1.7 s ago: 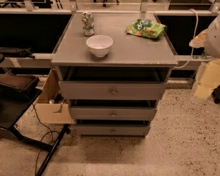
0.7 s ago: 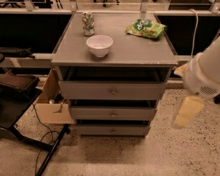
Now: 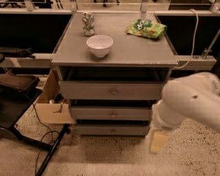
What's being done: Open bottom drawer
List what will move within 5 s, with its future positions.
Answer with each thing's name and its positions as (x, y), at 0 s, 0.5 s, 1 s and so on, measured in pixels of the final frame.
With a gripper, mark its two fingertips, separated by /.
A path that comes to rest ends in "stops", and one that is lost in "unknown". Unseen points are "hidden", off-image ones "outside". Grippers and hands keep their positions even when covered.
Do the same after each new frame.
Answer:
robot gripper with yellow fingers: (153, 153)/(153, 106) (151, 159)/(150, 116) (145, 163)/(143, 124) (135, 164)/(134, 129) (126, 157)/(126, 127) (124, 154)/(124, 124) (124, 155)/(124, 126) (125, 157)/(125, 129) (126, 154)/(125, 128) (127, 151)/(126, 127) (126, 148)/(125, 125)

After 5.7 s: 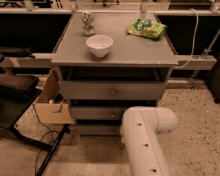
gray wooden drawer: (113, 128) (113, 129) (113, 133) (113, 133) (113, 134) (113, 134) stops
robot gripper with yellow fingers: (123, 143)/(123, 123) (122, 139)/(123, 125) (126, 143)/(125, 133) (127, 143)/(126, 134) (128, 144)/(127, 136) (128, 145)/(127, 136) (128, 147)/(128, 136) (127, 151)/(127, 133) (127, 153)/(126, 132) (127, 155)/(126, 134) (126, 154)/(125, 138)

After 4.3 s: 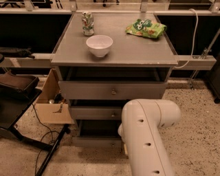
gray wooden drawer: (113, 134) (113, 135) (113, 139) (113, 140) (113, 140) (113, 142) (113, 144) (113, 146) (113, 147) (113, 148) (113, 149)
robot gripper with yellow fingers: (127, 155)/(126, 133) (126, 154)/(126, 137) (126, 154)/(126, 144) (127, 155)/(126, 146) (127, 156)/(126, 146) (128, 160)/(127, 151) (128, 164)/(128, 155) (129, 167)/(128, 157) (129, 170)/(129, 159) (129, 173)/(129, 162) (130, 174)/(130, 160)

